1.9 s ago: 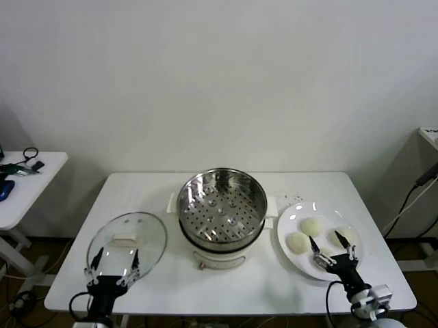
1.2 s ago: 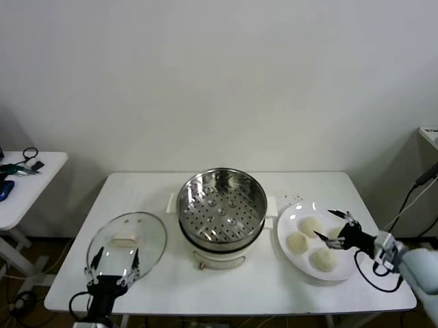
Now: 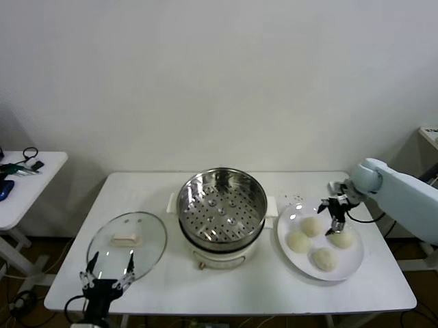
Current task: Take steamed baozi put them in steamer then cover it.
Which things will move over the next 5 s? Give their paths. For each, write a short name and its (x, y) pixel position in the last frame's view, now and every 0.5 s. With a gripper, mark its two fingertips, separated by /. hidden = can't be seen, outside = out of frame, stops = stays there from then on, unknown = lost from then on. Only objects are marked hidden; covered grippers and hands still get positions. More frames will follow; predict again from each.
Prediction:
white baozi: (312, 226) (311, 226) (311, 226) (311, 226) (311, 214) (290, 177) (248, 163) (230, 179) (224, 192) stops
robot's left gripper: (100, 250)/(134, 251) (100, 251)/(134, 252) (99, 252)/(133, 253) (100, 254)/(134, 255) (100, 254)/(134, 255) (99, 256)/(133, 257) (96, 256)/(130, 256) (91, 260)/(126, 259) stops
robot's right gripper: (319, 215)/(327, 236) (312, 216)/(321, 236) (311, 219)/(320, 239) (311, 220)/(319, 235) (305, 201)/(315, 216) (274, 168)/(291, 179) (231, 166)/(252, 169) (218, 184)/(238, 184) (217, 194)/(238, 193) (215, 192)/(239, 191) (226, 173)/(251, 177)

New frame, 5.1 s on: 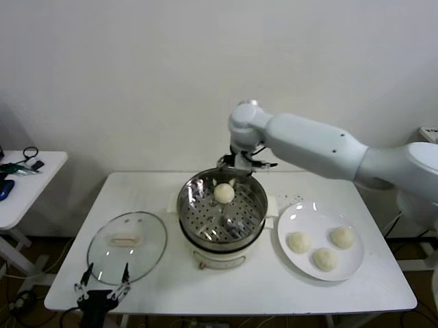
white baozi: (298, 242) (298, 242) (298, 242) (298, 242) (298, 242) (299, 238) (301, 227) (292, 193) (263, 178) (226, 187) (205, 203)
robot's right gripper: (230, 169)/(255, 177) (278, 173)/(292, 195) (302, 209)/(312, 232) (304, 231)/(314, 254) (299, 232)/(307, 254) (299, 235)/(307, 255) (302, 224)/(309, 243) (294, 175)/(300, 194) (252, 158)/(256, 178) (217, 178)/(222, 198) (206, 201)/(211, 220)

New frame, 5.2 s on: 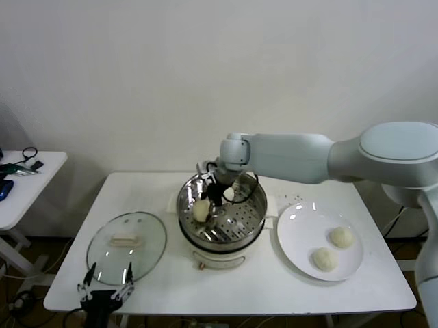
white baozi: (325, 259) (325, 259) (325, 259) (325, 259) (325, 259) (325, 259) (325, 259) (325, 250) (300, 226) (270, 198) (251, 196)
robot's left gripper: (97, 261)/(132, 260) (97, 262)/(132, 261) (96, 262)/(131, 262) (96, 262)/(130, 261) (93, 265)/(128, 263) (92, 268)/(127, 267) (93, 269)/(128, 267) (93, 269)/(128, 268) (97, 269)/(131, 268) stops
robot's right gripper: (205, 204)/(210, 224) (208, 200)/(214, 223) (238, 181)/(246, 204) (288, 194)/(298, 218) (318, 228)/(330, 252) (324, 246)/(337, 271) (324, 250)/(336, 272) (322, 242)/(335, 262) (303, 195)/(323, 211) (261, 180)/(285, 187) (225, 210)/(249, 208)

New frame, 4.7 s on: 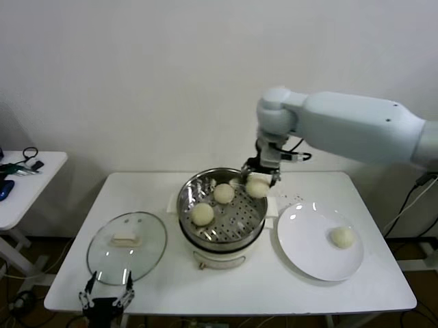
white baozi: (257, 187) (247, 202) (236, 217) (225, 232) stops
white baozi: (342, 237) (342, 237) (342, 237) (342, 237) (342, 237) (342, 237) (342, 237) (342, 237) (341, 237) (335, 230) (323, 212)
robot's right gripper: (242, 189)/(267, 192) (219, 221)/(243, 217) (216, 234)/(240, 229) (216, 233)/(243, 227) (223, 206)/(251, 208) (268, 179)/(286, 200) (319, 198)/(331, 221) (341, 217)/(351, 240) (344, 226)/(354, 249) stops

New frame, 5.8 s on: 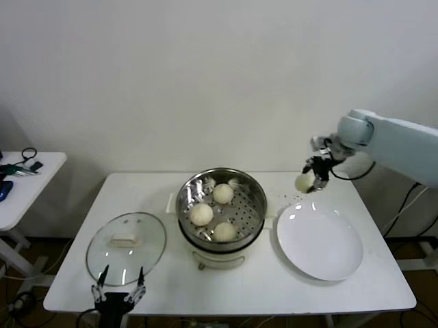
white baozi: (305, 182) (269, 176) (247, 188) (241, 205) (242, 211) stops
robot's left gripper: (110, 263)/(143, 264) (116, 263)/(149, 265) (115, 264)/(148, 266) (114, 264)/(147, 266) (115, 264)/(147, 266) (114, 262)/(147, 265) (111, 259)/(144, 261) (108, 255)/(141, 257) (103, 247)/(137, 249) (101, 231)/(129, 244) (122, 228)/(129, 245)
robot's right gripper: (302, 174)/(306, 192) (265, 166)/(268, 185) (245, 183)/(249, 201) (243, 201)/(248, 219) (245, 198)/(251, 220) (244, 185)/(249, 208) (246, 162)/(244, 187) (271, 153)/(259, 175) (297, 164)/(277, 181) (327, 188)/(304, 198) (336, 205)/(312, 212)

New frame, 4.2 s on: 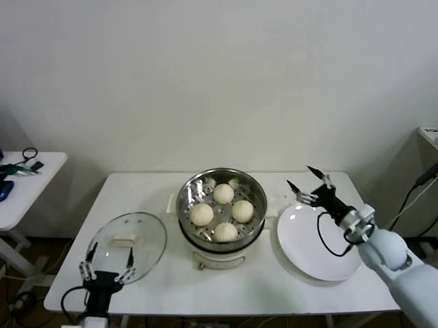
glass lid with white handle: (127, 248) (127, 248) (127, 248) (127, 248) (127, 248) (126, 247) (123, 246) (117, 244) (106, 240) (113, 220) (158, 205)
robot's left gripper: (99, 241)/(133, 246) (111, 228)/(130, 245) (126, 228)/(129, 245) (126, 224)/(126, 241) (128, 218)/(128, 234) (127, 217)/(128, 229) (128, 224)/(128, 227) (122, 221)/(123, 222) (111, 214)/(111, 215) (111, 193)/(112, 195) (158, 176)/(159, 178)
robot's right gripper: (309, 172)/(288, 185) (333, 197)/(310, 206) (336, 206)/(313, 213) (334, 210)/(311, 218) (332, 213)/(309, 222) (329, 218)/(307, 227) (329, 219)/(306, 228) (330, 218)/(308, 227) (330, 215)/(308, 225) (328, 212)/(306, 222) (327, 207)/(306, 218)

